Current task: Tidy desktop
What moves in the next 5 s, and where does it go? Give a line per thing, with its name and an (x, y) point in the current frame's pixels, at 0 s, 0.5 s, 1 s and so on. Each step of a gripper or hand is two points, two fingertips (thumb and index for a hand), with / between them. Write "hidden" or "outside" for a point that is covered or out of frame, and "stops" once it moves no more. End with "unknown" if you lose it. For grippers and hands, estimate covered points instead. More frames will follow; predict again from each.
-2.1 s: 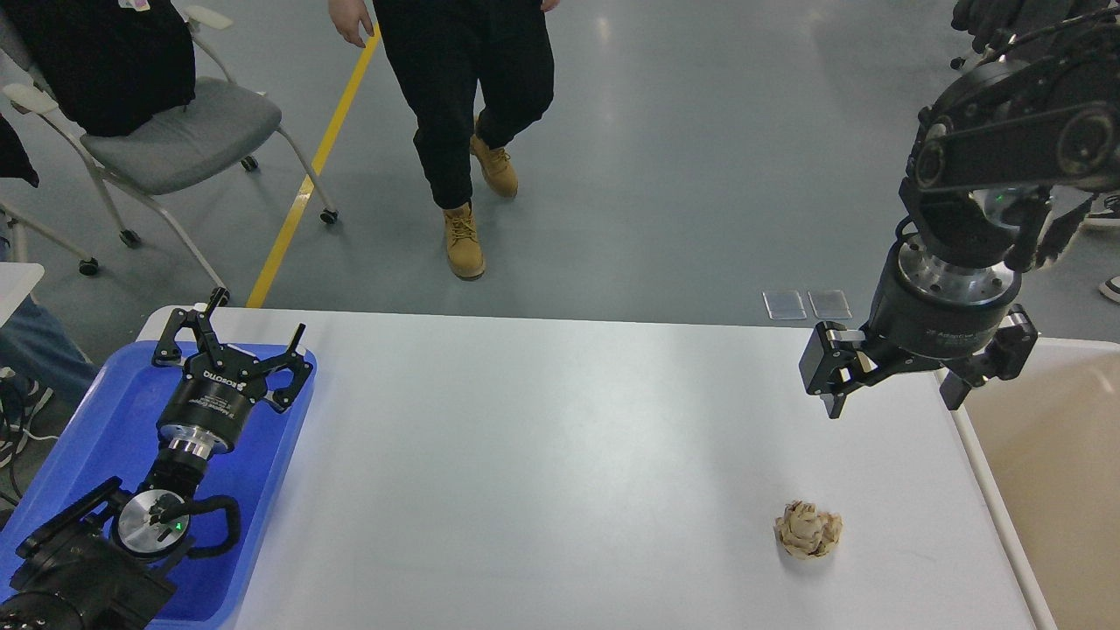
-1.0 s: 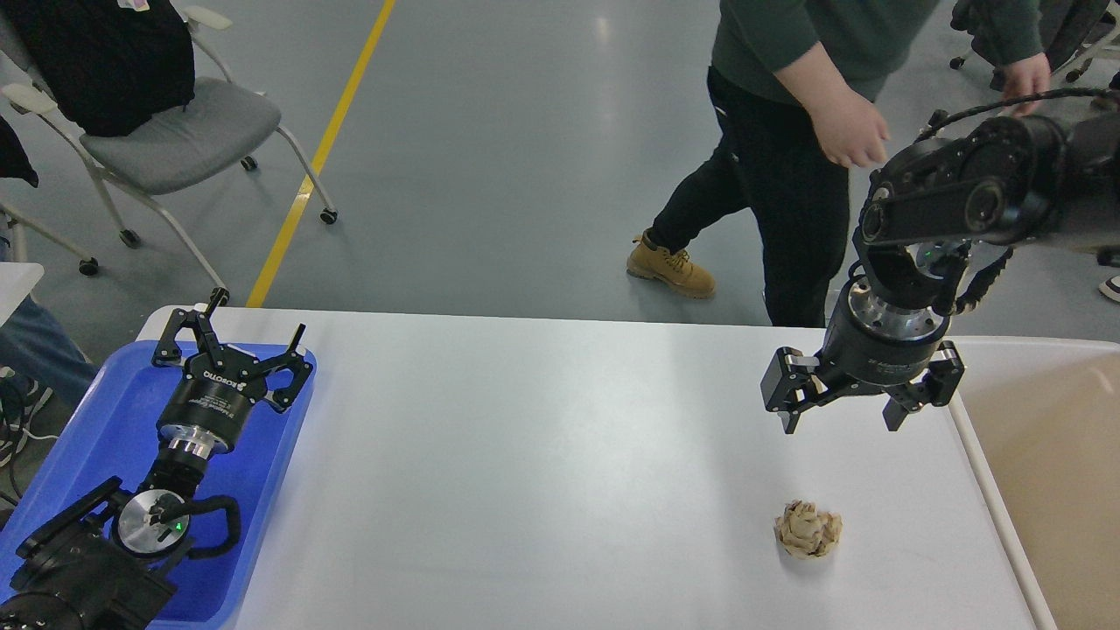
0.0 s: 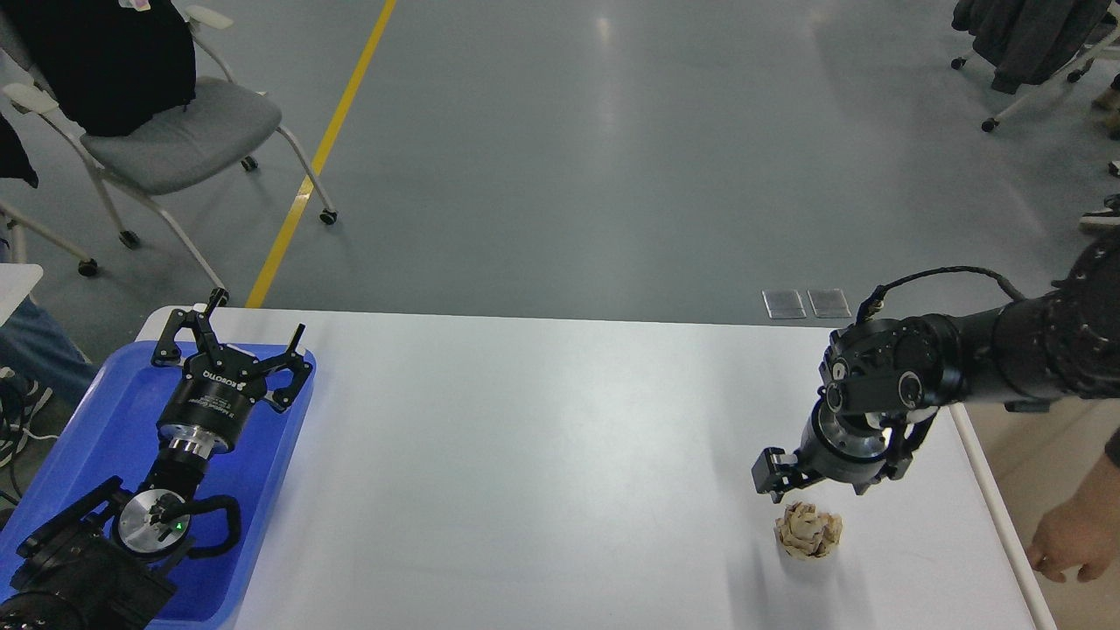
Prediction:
crumpled brown paper ball: (807, 530) (807, 530) (810, 532) (815, 533) (832, 521) (869, 484) (942, 402) (1003, 324) (1059, 243) (1098, 253) (1105, 349)
robot's right gripper: (765, 479)/(839, 475) (772, 508)/(844, 504) (774, 521)/(843, 519) (782, 518)/(828, 517) (808, 512)/(808, 512) (843, 479)/(843, 479) (906, 382)/(906, 382) (970, 316)/(970, 316) (1044, 199)/(1044, 199) outside outside

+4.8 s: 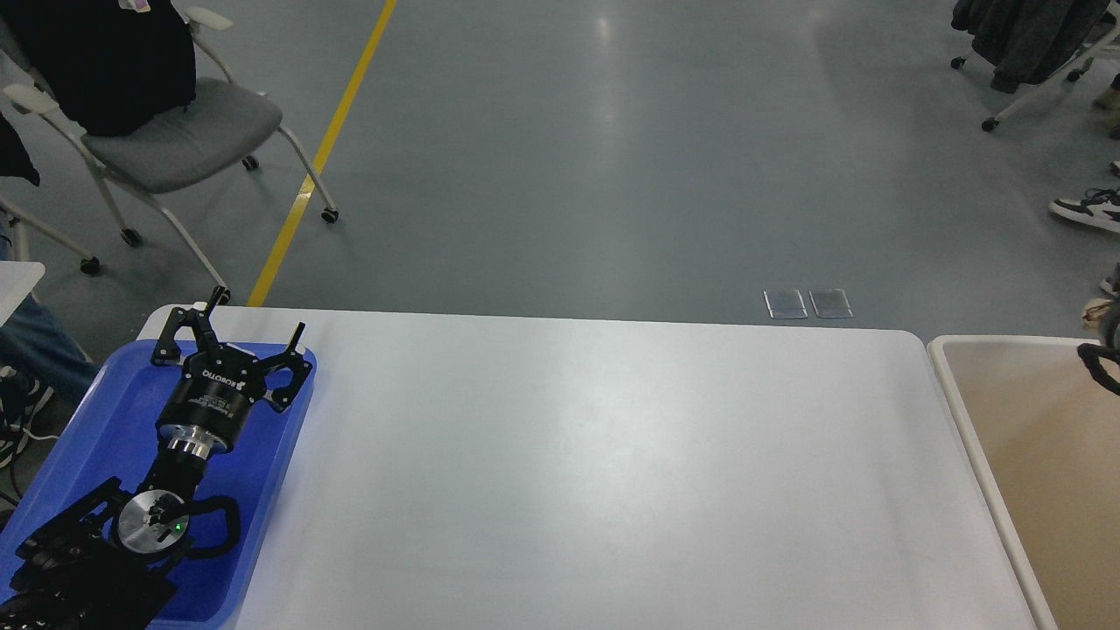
crumpled brown paper ball: (1106, 317) (1104, 422) (1116, 481) (1111, 490) hidden hidden hidden hidden hidden hidden hidden
passerby's hand: outside outside outside outside outside outside (1076, 161)/(1061, 163) (1099, 159)/(1085, 159) outside outside outside
robot's right gripper: outside outside outside outside outside (1078, 335)/(1076, 405) (1029, 244)/(1042, 314) (898, 176)/(902, 246) (801, 149)/(771, 218) (791, 197)/(747, 255) (807, 250)/(756, 298)

